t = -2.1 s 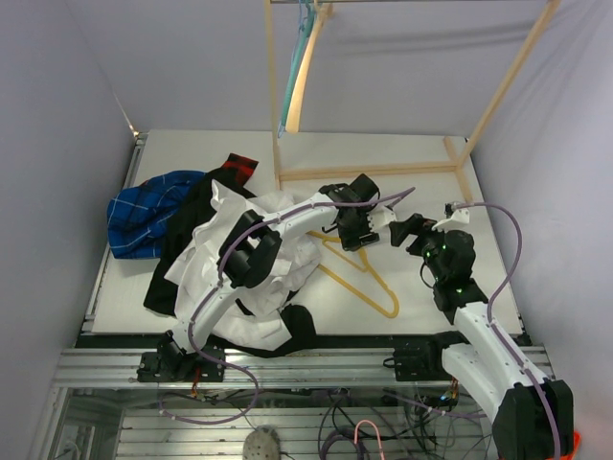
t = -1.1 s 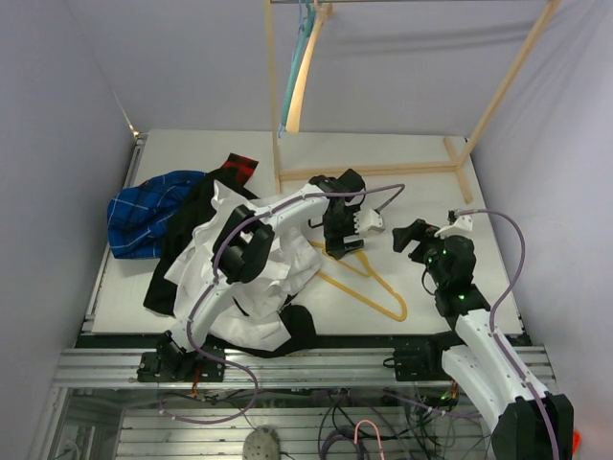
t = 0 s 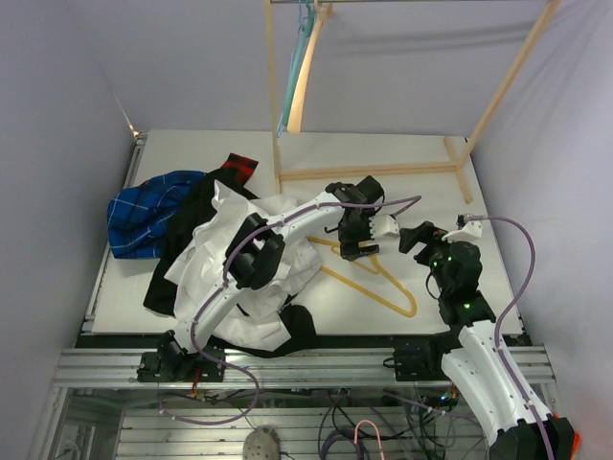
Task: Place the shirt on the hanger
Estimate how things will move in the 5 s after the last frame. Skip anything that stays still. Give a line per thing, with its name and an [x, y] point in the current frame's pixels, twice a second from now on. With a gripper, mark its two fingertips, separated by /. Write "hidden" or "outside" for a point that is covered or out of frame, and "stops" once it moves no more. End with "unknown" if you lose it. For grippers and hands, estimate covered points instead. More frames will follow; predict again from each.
yellow hanger: [355, 266] [355, 266] [355, 266] [356, 265] [356, 264] [352, 271] [348, 276] stops
robot's left gripper: [351, 237]/[352, 262] [356, 232]/[358, 257] [354, 226]/[357, 252] [356, 233]/[359, 251] [356, 239]/[358, 252] [356, 244]/[356, 249] [346, 251]/[346, 255] [344, 244]/[344, 244] [331, 197]/[331, 197] [324, 204]/[324, 204] [324, 205]/[324, 205]
robot's right gripper: [403, 229]/[429, 238] [404, 228]/[430, 237] [404, 228]/[430, 237] [405, 227]/[432, 237] [407, 227]/[434, 236] [406, 229]/[433, 240] [394, 245]/[420, 256] [382, 248]/[406, 254] [375, 237]/[396, 240] [365, 235]/[382, 236] [369, 233]/[371, 233]

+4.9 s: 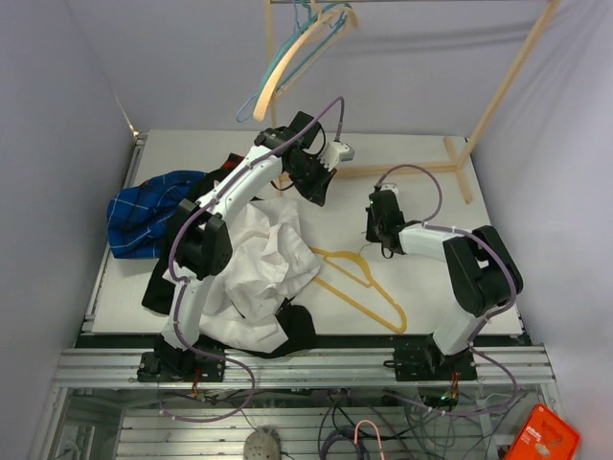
robot's left gripper: [324, 205]/[324, 205] [324, 206]/[324, 206] [316, 221]/[324, 239] [324, 250]/[328, 274] [339, 270]/[334, 297] [333, 273]/[327, 297] [336, 288]/[332, 303] [338, 293]/[335, 303] [337, 296]/[337, 296] [346, 272]/[346, 272] [316, 221]/[321, 230]
robot's right gripper: [370, 233]/[372, 233] [371, 234]/[372, 234] [375, 220]/[384, 220] [375, 245]/[407, 250] [408, 228]/[439, 243] [428, 224]/[458, 244] [434, 226]/[464, 248] [440, 221]/[469, 244] [447, 219]/[476, 243] [450, 223]/[479, 248] [388, 257]/[420, 271]

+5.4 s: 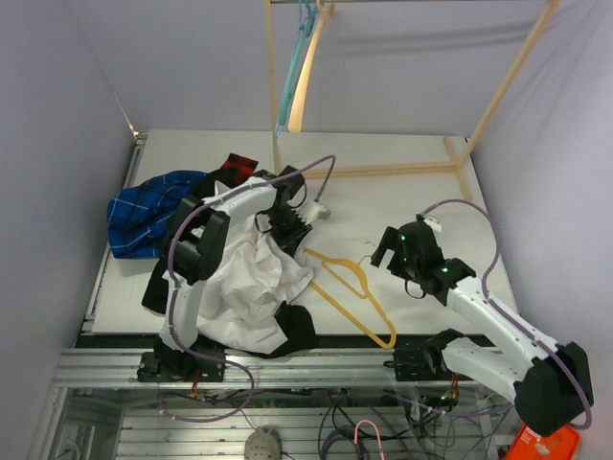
yellow hanger: [342, 286] [342, 286] [342, 284] [344, 275] [347, 265] stops
white shirt: [240, 271] [226, 273] [213, 274] [212, 274] stops
robot's left gripper: [290, 256]/[292, 259] [245, 257]/[247, 259] [218, 260]/[220, 261] [218, 255]/[221, 258] [228, 253]/[231, 255] [241, 249]/[254, 267] [282, 215]/[288, 243] [294, 212]/[306, 241] [307, 231]/[322, 255] [308, 234]/[335, 245] [309, 227]/[336, 232]
robot's right gripper: [373, 256]/[404, 269] [364, 261]/[395, 269] [349, 262]/[379, 264] [359, 252]/[367, 252] [366, 252]/[371, 252] [367, 232]/[385, 233] [367, 234]/[402, 238] [380, 222]/[415, 229] [380, 222]/[414, 229] [382, 218]/[416, 225] [389, 216]/[423, 225]

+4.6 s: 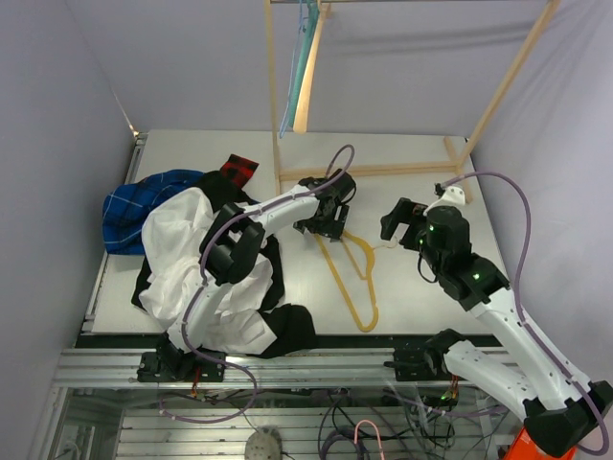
yellow hanger: [347, 264] [347, 264] [347, 264] [344, 270] [343, 273] [343, 273] [343, 273] [343, 273] [339, 276] [333, 279] [340, 286]
robot's left gripper: [305, 233]/[331, 241] [309, 227]/[336, 232] [308, 231]/[323, 233] [311, 234]/[313, 233] [317, 236]/[330, 237] [320, 240]/[348, 247] [314, 237]/[340, 244] [316, 238]/[336, 243] [320, 240]/[329, 242] [327, 244]/[327, 244] [339, 239]/[339, 239]

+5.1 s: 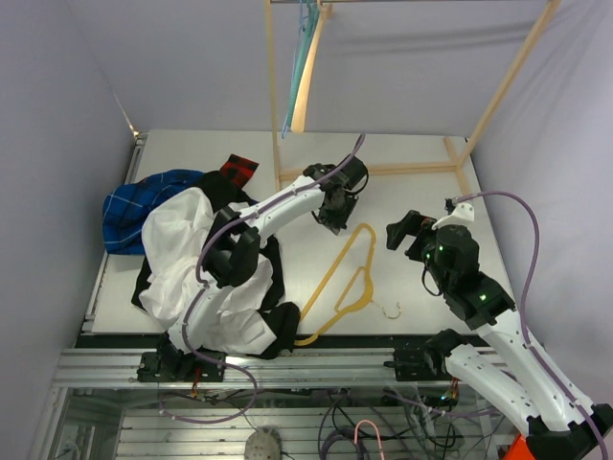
yellow hanger: [343, 288] [343, 288] [343, 288] [343, 288] [343, 288] [347, 290] [359, 294] [363, 255] [349, 236] [351, 237] [354, 237]
robot's left gripper: [338, 234]/[338, 234] [319, 258]/[335, 285] [315, 299]/[319, 331] [310, 322]/[311, 352] [307, 327]/[310, 351] [306, 331]/[308, 343] [306, 337]/[306, 337] [325, 300]/[325, 300] [316, 274]/[316, 274] [318, 275]/[318, 275] [325, 275]/[325, 275]
robot's right gripper: [390, 225]/[423, 234] [403, 218]/[436, 229] [405, 218]/[437, 229] [399, 219]/[431, 230] [399, 220]/[431, 231] [399, 220]/[431, 231] [399, 220]/[432, 231] [404, 219]/[437, 230] [386, 224]/[416, 229] [390, 221]/[411, 241] [366, 236]/[388, 258]

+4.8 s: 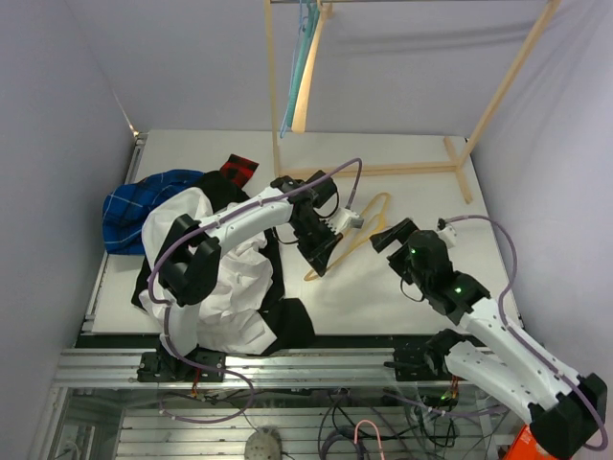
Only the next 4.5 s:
yellow hanger: [353, 236] [356, 239] [359, 234] [349, 245] [321, 270] [313, 268] [309, 262] [306, 254] [322, 248] [340, 240]
robot's left gripper: [323, 274]/[323, 274] [328, 278]/[329, 278] [331, 266]/[342, 283] [319, 227]/[316, 257] [308, 228]/[298, 259] [303, 258]/[303, 259] [298, 248]/[298, 249] [292, 245]/[292, 246] [288, 191]/[290, 226] [190, 188]/[219, 207]
robot's right gripper: [373, 236]/[394, 259] [364, 229]/[383, 251] [370, 239]/[371, 240] [359, 246]/[361, 246] [337, 271]/[338, 270] [336, 267]/[336, 266] [333, 271]/[341, 257] [332, 269]/[334, 266] [342, 264]/[343, 263] [358, 257]/[359, 256]

